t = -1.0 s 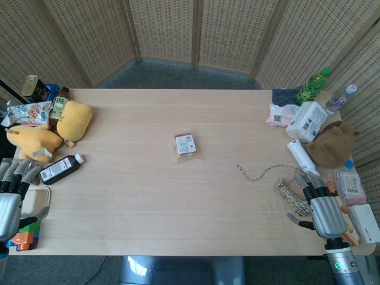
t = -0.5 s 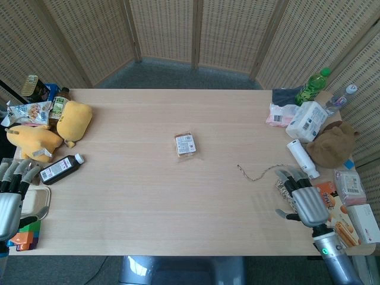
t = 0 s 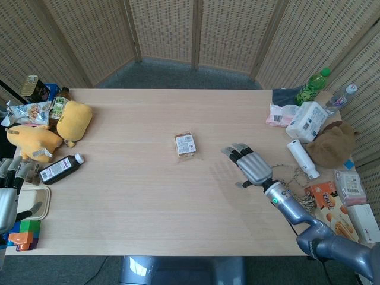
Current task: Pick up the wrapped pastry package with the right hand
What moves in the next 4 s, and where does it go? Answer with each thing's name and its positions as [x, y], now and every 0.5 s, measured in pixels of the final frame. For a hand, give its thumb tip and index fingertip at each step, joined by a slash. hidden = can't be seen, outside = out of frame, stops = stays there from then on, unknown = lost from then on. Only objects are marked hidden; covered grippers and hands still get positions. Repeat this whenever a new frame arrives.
wrapped pastry package: [186, 145] [186, 145] [186, 145] [183, 145] [181, 145] [183, 149] [191, 153] [188, 139] [170, 144]
left robot hand: [41, 202]/[31, 162] [35, 200]/[26, 160] [31, 199]/[21, 160] [30, 199]/[19, 160] [29, 199]/[19, 160] [30, 199]/[19, 160] [31, 199]/[21, 161] [39, 202]/[30, 163] [45, 202]/[37, 164]
right robot hand: [236, 185]/[221, 150] [211, 172]/[197, 139] [197, 164]/[184, 132] [188, 162]/[177, 131] [183, 163]/[173, 131] [183, 162]/[177, 138] [188, 162]/[182, 143] [186, 148]/[182, 129] [169, 156]/[163, 134]

